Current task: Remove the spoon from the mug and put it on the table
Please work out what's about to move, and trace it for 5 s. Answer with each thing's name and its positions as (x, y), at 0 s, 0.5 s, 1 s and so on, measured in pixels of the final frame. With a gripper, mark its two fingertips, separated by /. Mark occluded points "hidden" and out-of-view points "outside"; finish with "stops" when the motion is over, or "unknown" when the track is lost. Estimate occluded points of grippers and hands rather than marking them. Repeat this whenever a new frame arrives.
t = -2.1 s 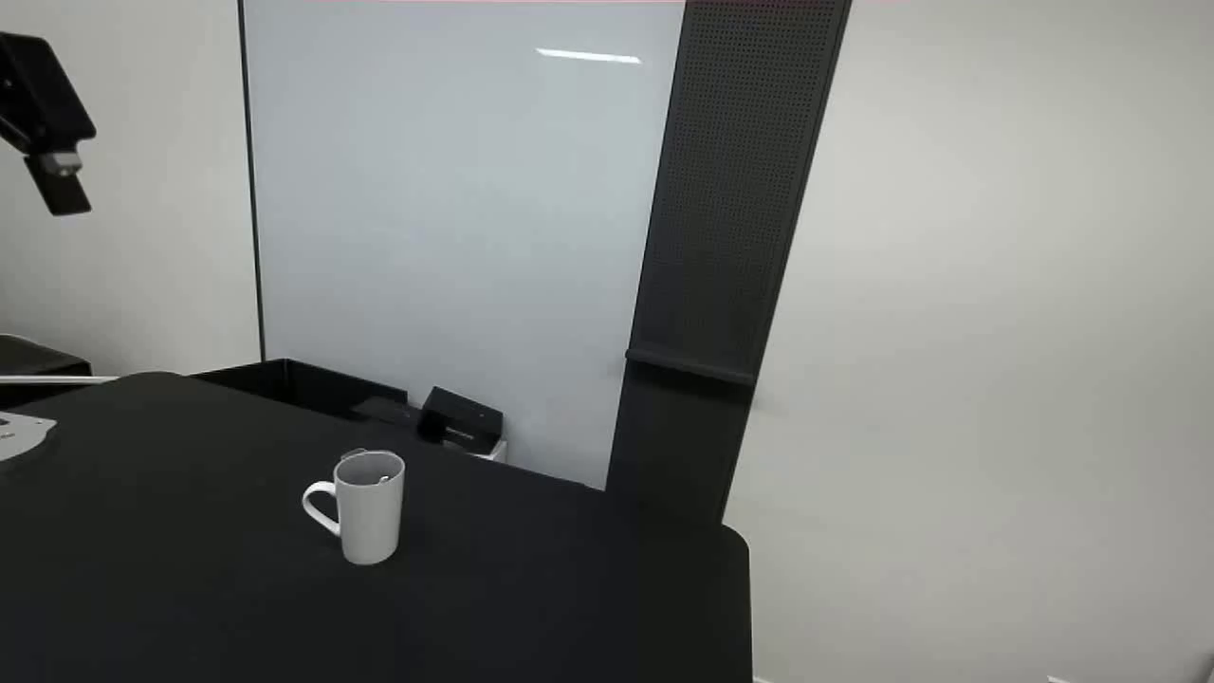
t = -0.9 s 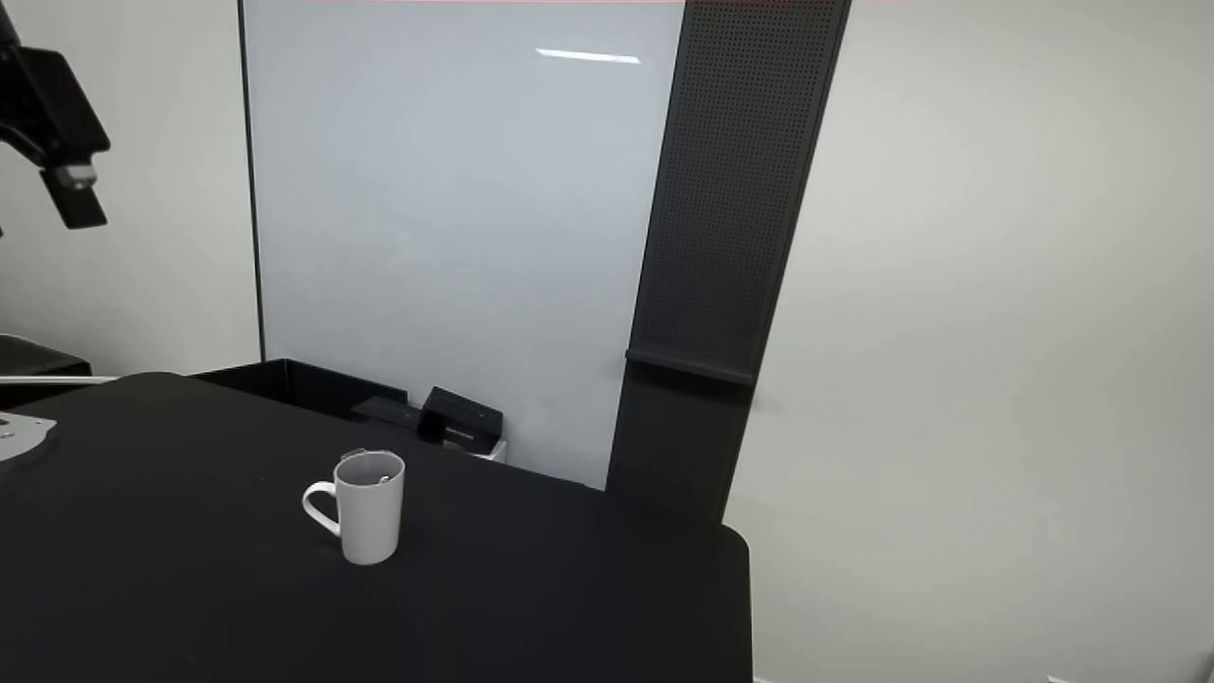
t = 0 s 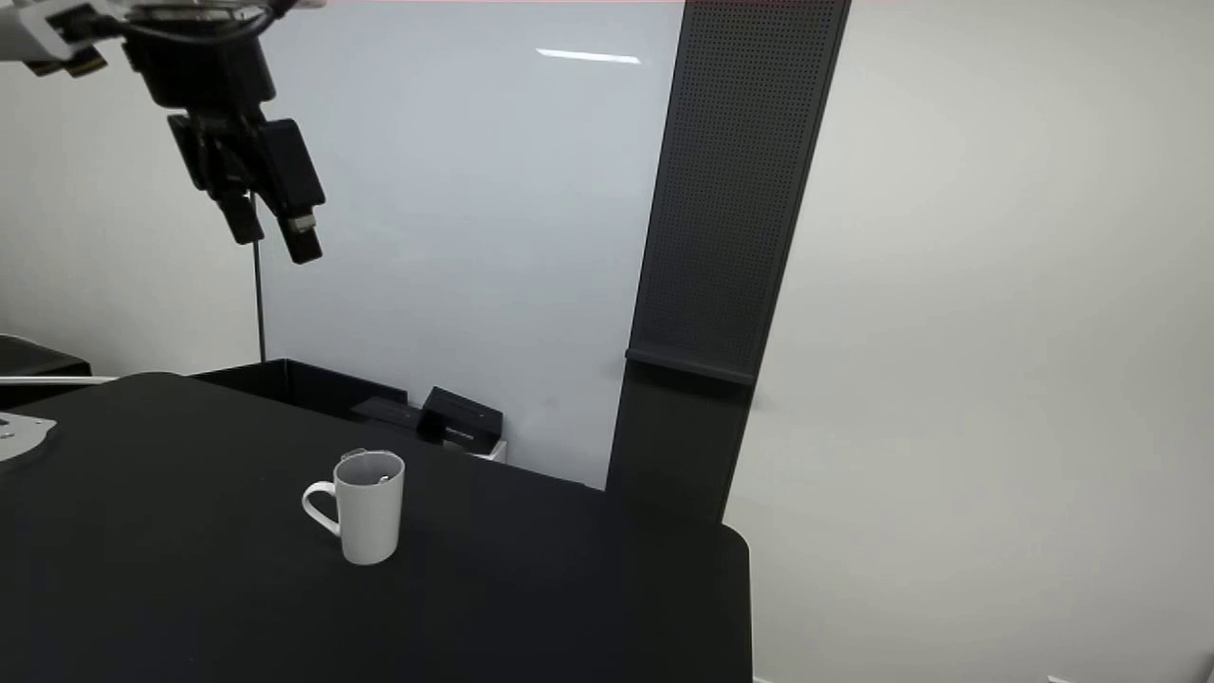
gripper: (308, 256)/(255, 239) (363, 280)/(335, 246) (377, 297)/(378, 249) (377, 294)/(384, 244) (373, 298)/(379, 248) (374, 338)/(376, 286) (397, 383)/(387, 330) (414, 402)/(402, 349) (411, 424)/(401, 370) (406, 444)/(397, 390) (403, 463)/(395, 409)

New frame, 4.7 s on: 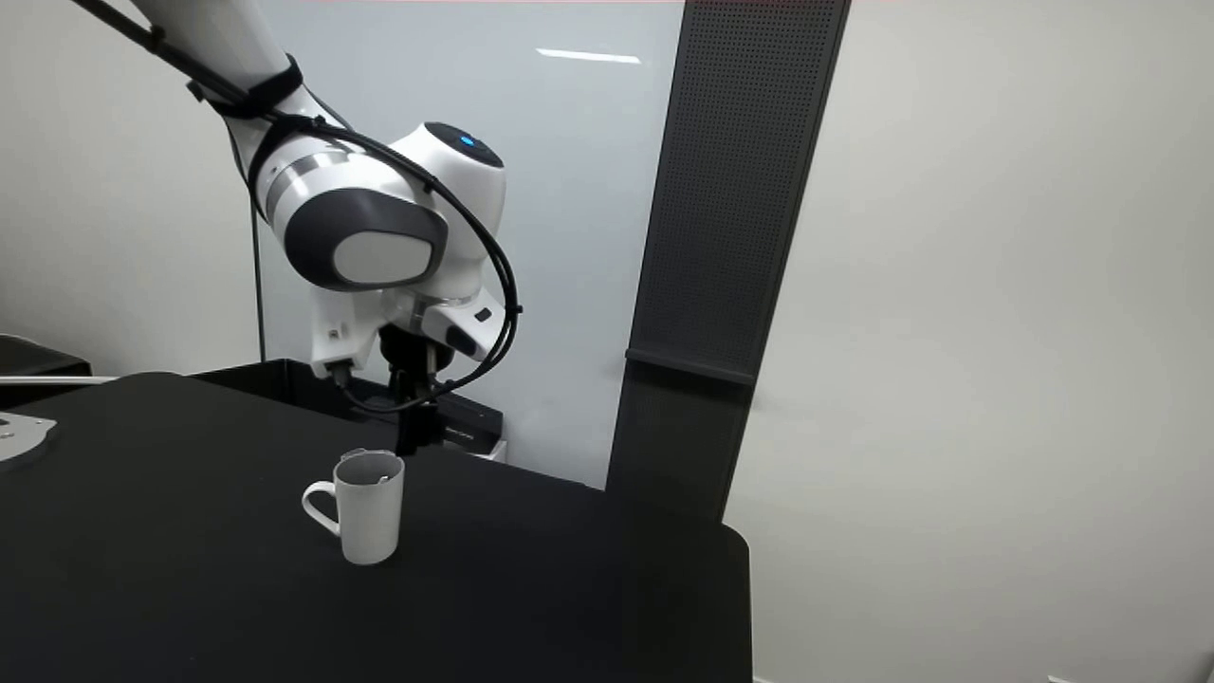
gripper: (405, 453)/(397, 399) (399, 470)/(391, 416) (390, 482)/(382, 428) (392, 491)/(384, 437) (394, 493)/(387, 440) (395, 493)/(387, 440) (397, 487)/(387, 434) (395, 496)/(383, 443) (390, 493)/(381, 450) (384, 483)/(381, 468) (382, 475)/(382, 474)

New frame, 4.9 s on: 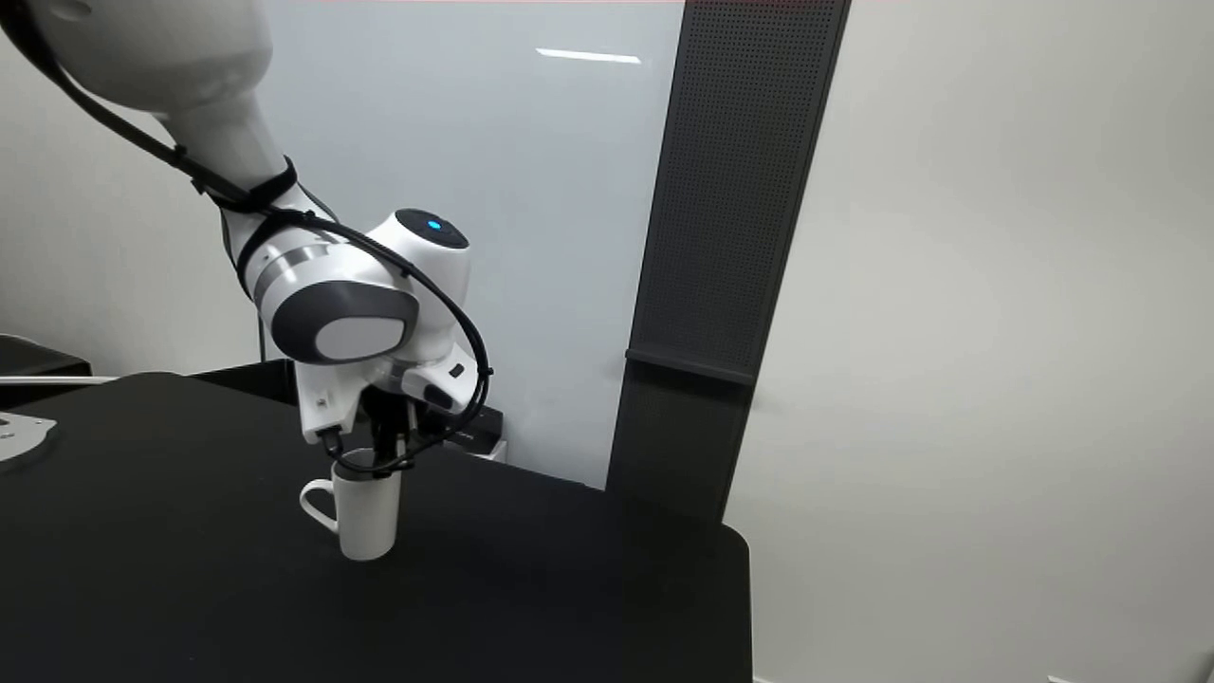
white plastic spoon: hidden hidden hidden (392, 426) (380, 391) (337, 402) (300, 467) (313, 552) (340, 603) (357, 609) (359, 606)
gripper: (382, 476)/(382, 475) (393, 454)/(392, 453) (404, 431)/(404, 429) (401, 397)/(401, 396) (396, 347)/(396, 345) (342, 357)/(342, 355) (327, 428)/(327, 426) (346, 525)/(345, 523) (384, 604)/(384, 597) (438, 581)/(431, 536) (483, 478)/(474, 421)

